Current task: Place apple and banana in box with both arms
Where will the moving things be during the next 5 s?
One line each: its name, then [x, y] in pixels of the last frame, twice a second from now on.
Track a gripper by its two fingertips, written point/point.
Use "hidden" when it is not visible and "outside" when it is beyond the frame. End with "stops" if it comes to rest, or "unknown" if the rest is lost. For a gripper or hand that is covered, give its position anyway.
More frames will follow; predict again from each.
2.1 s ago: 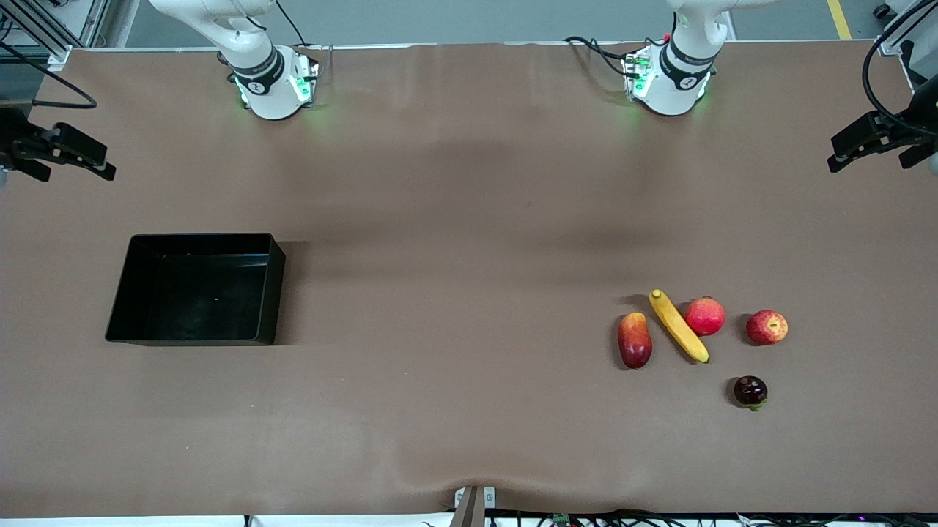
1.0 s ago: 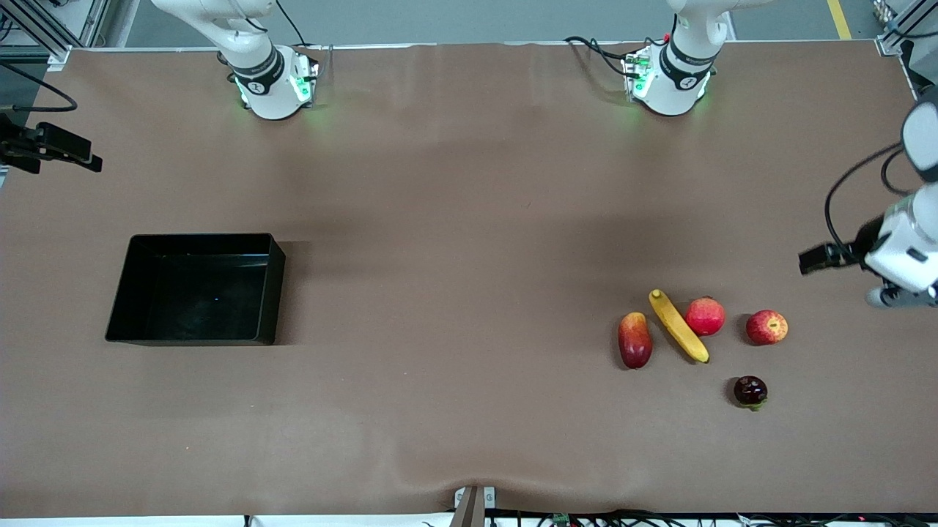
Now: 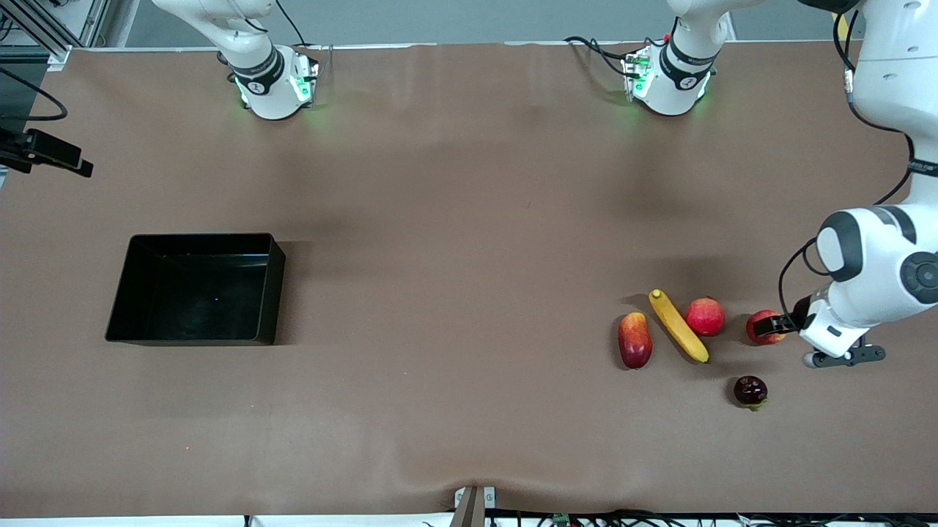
black box: [196, 288] [196, 288] [196, 288] [196, 288] [196, 288] [197, 283] [198, 277] [198, 271] [193, 267] [295, 266] [397, 261]
red-yellow apple: [767, 326] [765, 326] [768, 321] [775, 299] [756, 275] [745, 260] [737, 246] [728, 236] [719, 236] [706, 237] [693, 239]
robot's left gripper: [759, 333]/[799, 328] [748, 335]/[784, 329] [753, 331]/[783, 327] [756, 306]/[792, 306] [735, 278]/[774, 277] [701, 252]/[741, 246] [711, 247]/[751, 241] [709, 244]/[750, 238] [699, 243]/[739, 239] [688, 244]/[727, 241] [676, 243]/[716, 241]
robot's right gripper: [33, 167]/[89, 171] [29, 187]/[83, 193] [48, 216]/[98, 223] [65, 250]/[110, 255] [83, 274]/[125, 275] [91, 288]/[131, 281] [117, 293]/[136, 289] [125, 286]/[127, 286] [107, 280]/[110, 279] [201, 280]/[203, 279] [357, 263]/[359, 263]

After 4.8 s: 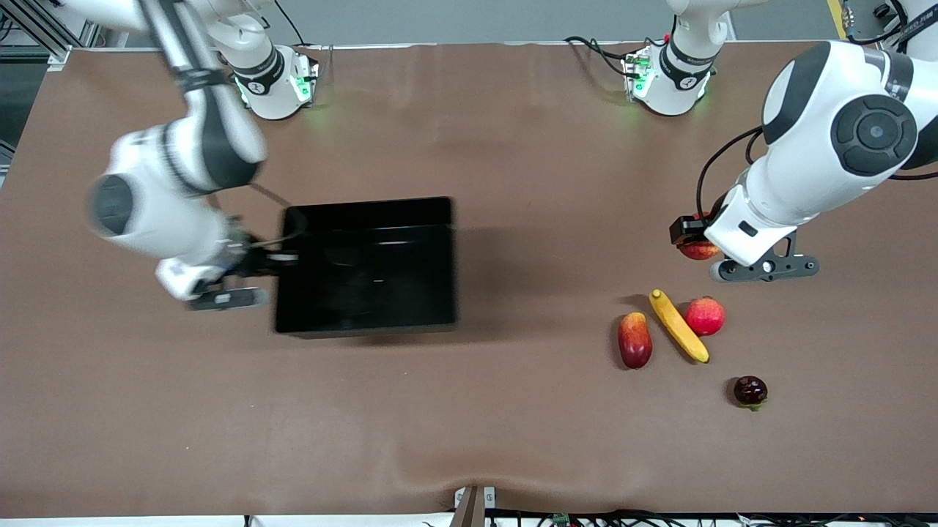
black box: [366, 266] [432, 255] [497, 243] [546, 234] stops
red-yellow apple: [699, 239] [686, 240] [672, 241] [651, 239] [613, 225] [593, 228] [577, 232] stops
robot's left gripper: [680, 244]/[720, 241] [674, 243]/[715, 241] [661, 247]/[700, 246] [638, 244]/[677, 243] [594, 234]/[631, 231] [570, 242]/[602, 238] [559, 241]/[589, 236] [564, 241]/[592, 235] [559, 244]/[588, 238] [564, 243]/[604, 231] [628, 272]/[671, 254]
robot's right gripper: [286, 274]/[289, 274] [416, 251]/[418, 251] [463, 233]/[465, 233] [476, 227]/[480, 228] [470, 228]/[500, 230] [444, 237]/[483, 242] [398, 267]/[436, 276] [311, 271]/[352, 276] [197, 256]/[244, 251] [107, 203]/[162, 194] [67, 171]/[126, 166]

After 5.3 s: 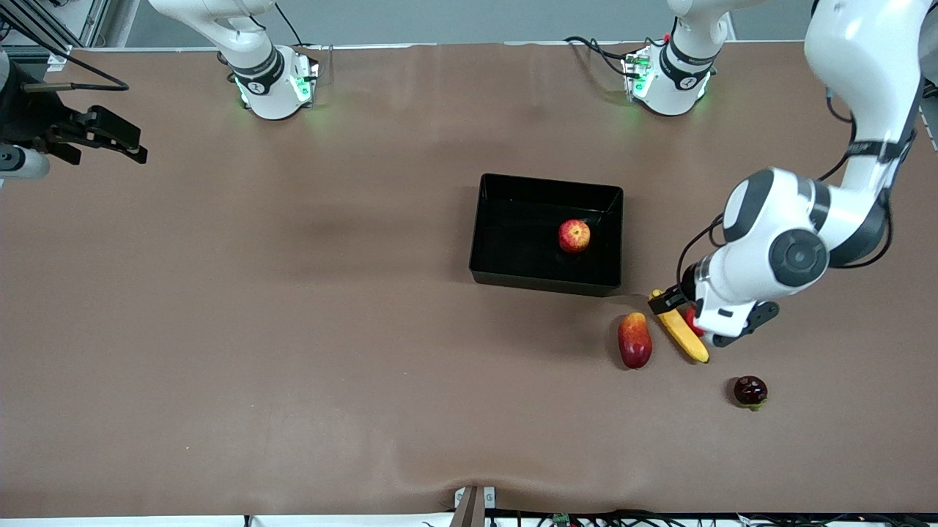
yellow banana: [679, 326] [679, 326] [679, 326] [673, 326] [661, 326] [577, 276] [535, 229] [519, 222] [508, 224] [501, 232] [497, 234]
robot's left gripper: [657, 302]/[693, 281] [646, 305]/[672, 289] [651, 300]/[664, 292] [657, 303]/[663, 299] [638, 284]/[645, 281] [563, 229]/[571, 228] [528, 182]/[536, 182] [508, 177]/[515, 177] [510, 189]/[517, 190] [501, 201]/[508, 202] [490, 206]/[515, 211]
robot's right gripper: [81, 158]/[142, 157] [74, 166]/[135, 167] [69, 184]/[128, 181] stops

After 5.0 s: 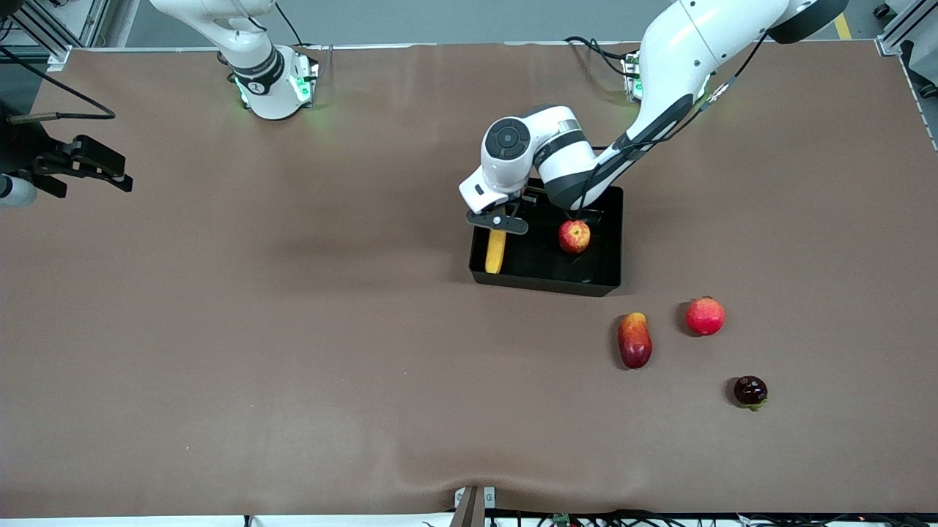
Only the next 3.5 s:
robot's left gripper: [491, 206]/[515, 211] [502, 208]/[546, 210] [593, 241]/[645, 232] [678, 261]/[730, 243] [713, 259]/[770, 241] [763, 230]/[824, 218] [785, 192]/[846, 182] [780, 179]/[840, 171]

